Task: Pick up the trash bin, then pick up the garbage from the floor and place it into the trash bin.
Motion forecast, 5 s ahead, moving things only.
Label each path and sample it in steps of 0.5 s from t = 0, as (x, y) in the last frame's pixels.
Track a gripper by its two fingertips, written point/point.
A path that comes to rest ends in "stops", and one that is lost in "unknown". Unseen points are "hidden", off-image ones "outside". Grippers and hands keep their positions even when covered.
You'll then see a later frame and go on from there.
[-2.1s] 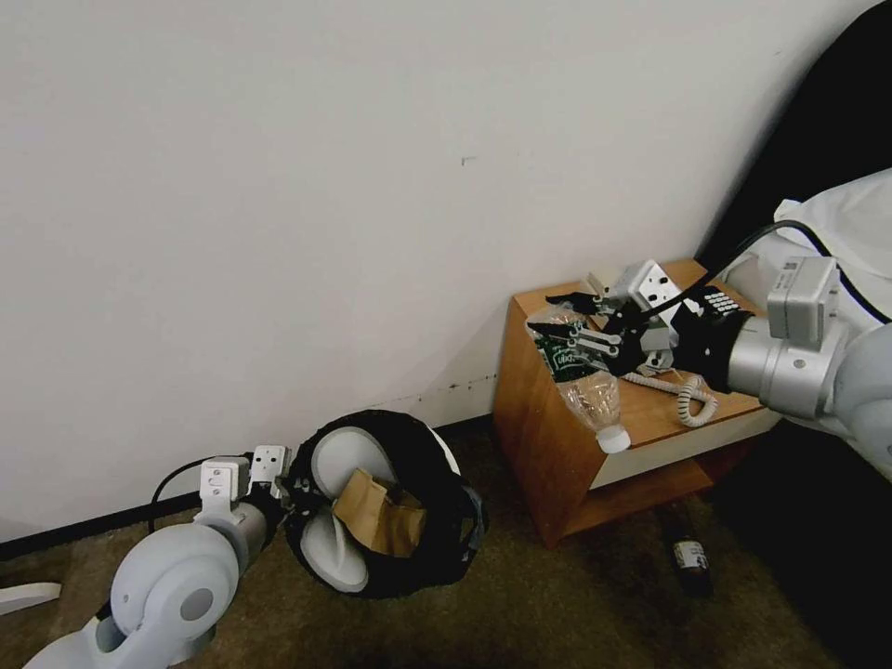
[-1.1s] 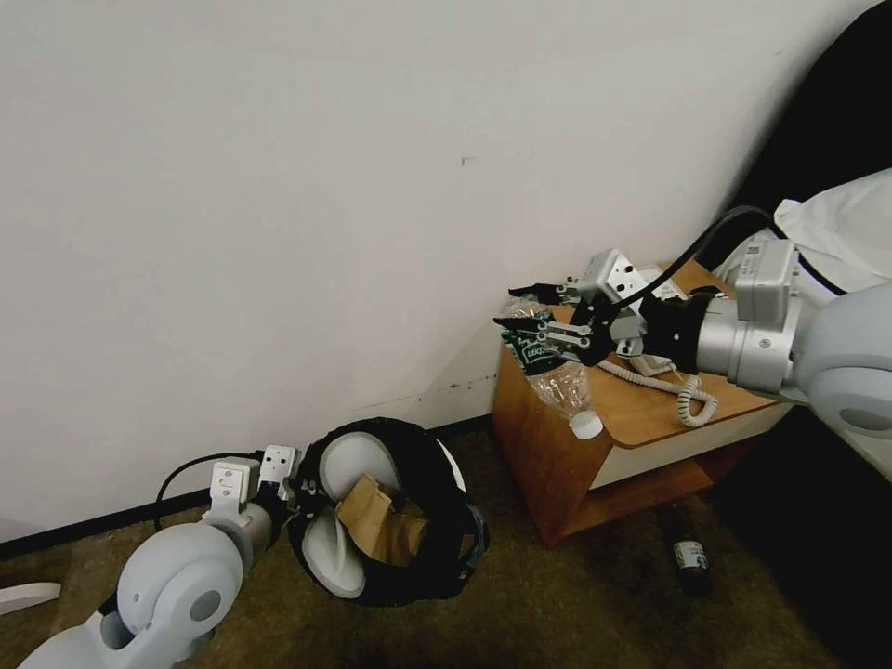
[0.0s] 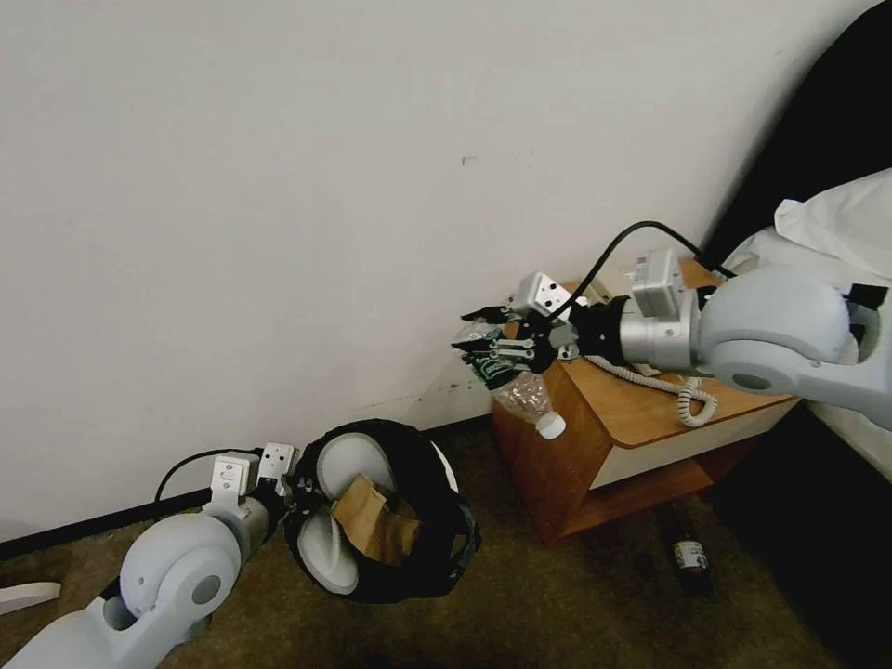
trash bin with black liner: (383, 509) (376, 511) (372, 517) (370, 521) (371, 521) (375, 525) (392, 518) (406, 512) (411, 507) (413, 497) (417, 490)
clear water bottle with green label: (507, 376) (475, 384) (447, 392) (422, 406) (399, 424) (381, 442) (370, 447) (364, 452) (380, 456) (391, 458) (395, 459)
robot's left gripper: (312, 474)/(313, 474) (306, 473)/(306, 473) (306, 478)/(307, 478) (301, 479)/(301, 479) (306, 477)/(306, 477) (312, 477)/(312, 477) (328, 463)/(328, 463) (337, 456)/(337, 456) stops
robot's right gripper: (468, 319)/(460, 342) (429, 332)/(423, 355) (399, 345)/(394, 368) (365, 357)/(360, 380) (349, 377)/(344, 400) (328, 398)/(324, 422) (311, 405)/(307, 428) (314, 413)/(310, 437) (338, 419)/(335, 441) (345, 415)/(343, 437) (346, 415)/(343, 437)

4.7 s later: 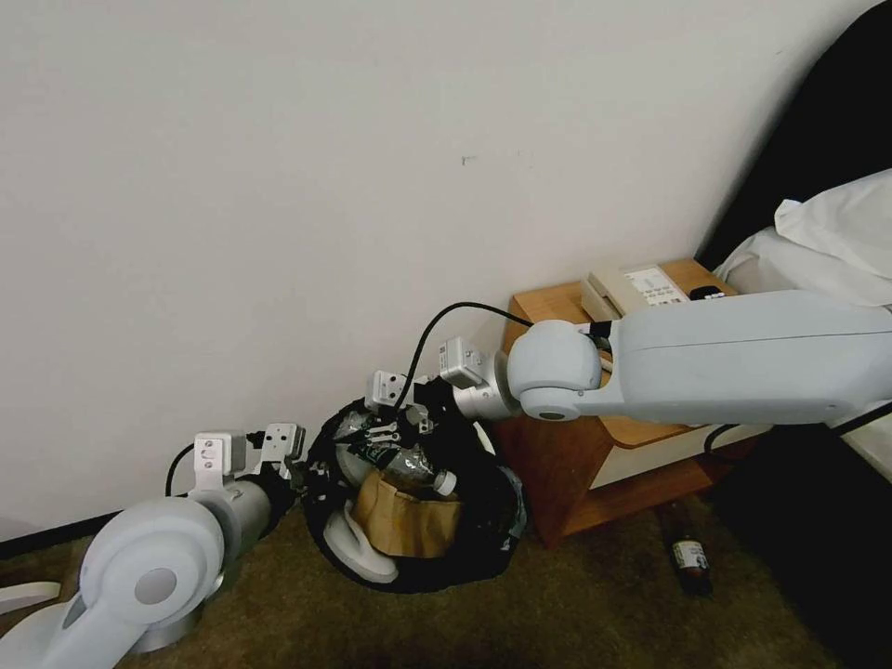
clear water bottle with green label: (394, 459) (396, 459) (418, 464) (425, 456) (425, 459) (424, 457) (421, 454) (415, 452) (410, 450) (407, 454) (405, 459)
robot's left gripper: (335, 460)/(335, 460) (338, 462)/(338, 462) (340, 466)/(341, 466) (339, 469)/(339, 469) (337, 473)/(337, 473) (336, 473)/(336, 473) (335, 473)/(336, 473) (330, 472)/(330, 472) (325, 467)/(325, 467) (320, 471)/(320, 471) (313, 479)/(313, 479)
robot's right gripper: (345, 414)/(343, 436) (346, 414)/(343, 436) (347, 402)/(342, 446) (345, 403)/(339, 451) (340, 404)/(334, 453) (341, 388)/(333, 447) (390, 328)/(373, 405) (488, 262)/(454, 339) (569, 234)/(519, 307) (658, 269)/(594, 338) (764, 329)/(687, 382)

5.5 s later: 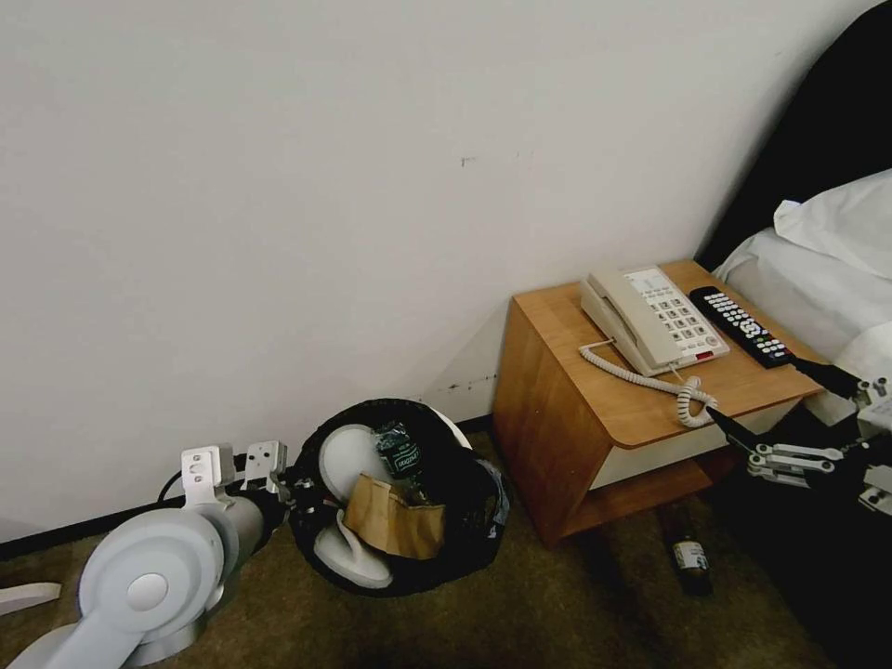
robot's right gripper: (797, 366)/(714, 414) (771, 401)/(698, 446) (758, 437)/(691, 481) (771, 467)/(708, 504) (765, 485)/(704, 515) (758, 517)/(697, 535) (768, 529)/(707, 540) (782, 549)/(718, 550) (785, 562)/(719, 556) (780, 568)/(715, 558) (768, 566)/(705, 555)

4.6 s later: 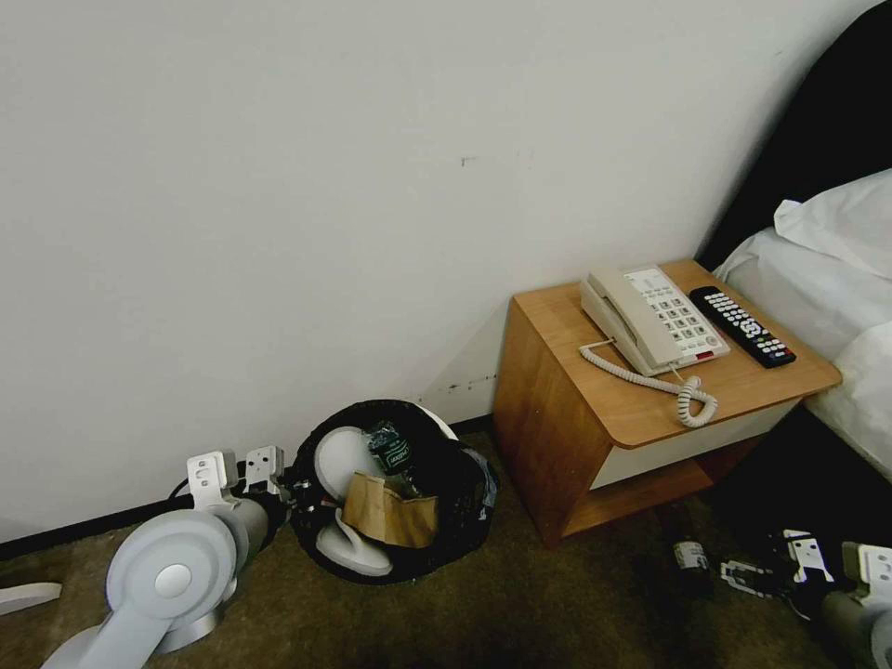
robot's right gripper: (778, 568)/(713, 557) (764, 568)/(701, 556) (758, 578)/(697, 564) (745, 568)/(687, 554) (729, 573)/(673, 557) (722, 568)/(667, 552) (711, 569)/(657, 553) (712, 570)/(659, 553) (706, 566)/(658, 551) (700, 560)/(676, 552) (694, 558)/(677, 553)

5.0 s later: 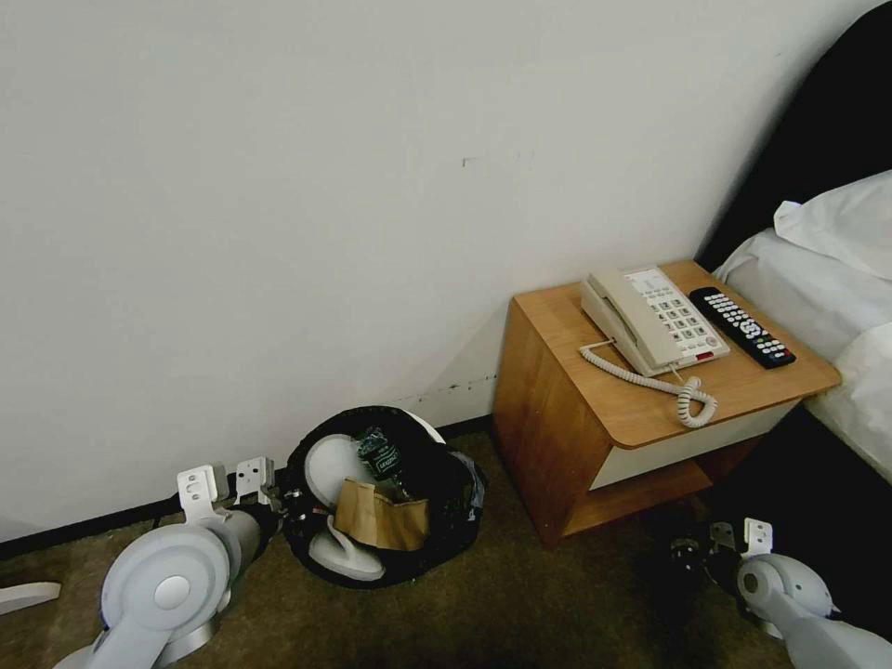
clear ribbed bottle with white label: (683, 546) (694, 551) (747, 541) (790, 527) (799, 517) (798, 506) (795, 494) (797, 489) (791, 475) (785, 461) (769, 432)
robot's right gripper: (694, 558)/(677, 553) (710, 560)/(692, 556) (764, 551)/(743, 548) (805, 540)/(782, 539) (816, 526)/(792, 527) (814, 510)/(789, 512) (814, 501)/(788, 505) (815, 497)/(789, 500) (811, 482)/(785, 487) (801, 466)/(775, 471) (786, 437)/(760, 443)

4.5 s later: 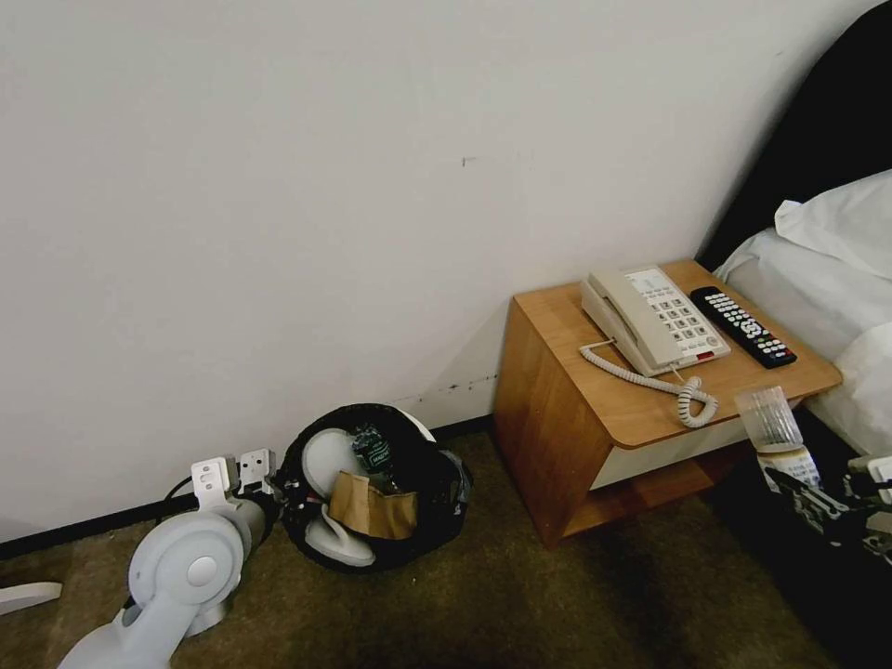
trash bin with black liner: (375, 486) (377, 487) (378, 489) (379, 489) (380, 488) (384, 478) (389, 461) (391, 452) stops
clear water bottle with green label: (376, 456) (378, 457) (381, 459) (382, 460) (384, 459) (388, 448) (395, 430) (396, 421) stops
clear ribbed bottle with white label: (785, 461) (769, 432) (754, 403) (731, 374) (699, 343) (656, 312) (606, 281) (542, 282) (473, 291) (393, 341) (348, 399)
robot's left gripper: (299, 482)/(299, 482) (299, 483)/(299, 483) (301, 483)/(301, 483) (304, 484)/(304, 484) (306, 483)/(307, 483) (308, 470)/(309, 470) (312, 447)/(312, 447) (316, 434)/(316, 434) (312, 430)/(313, 430) (312, 432)/(312, 432) (311, 437)/(311, 437)
robot's right gripper: (801, 466)/(775, 471) (786, 437)/(760, 443) (771, 415)/(745, 422) (744, 379)/(719, 387) (709, 339)/(686, 348) (667, 306)/(646, 317) (615, 280)/(595, 294) (564, 270)/(546, 287) (489, 284)/(473, 303) (412, 348)/(399, 369) (373, 398)/(362, 421)

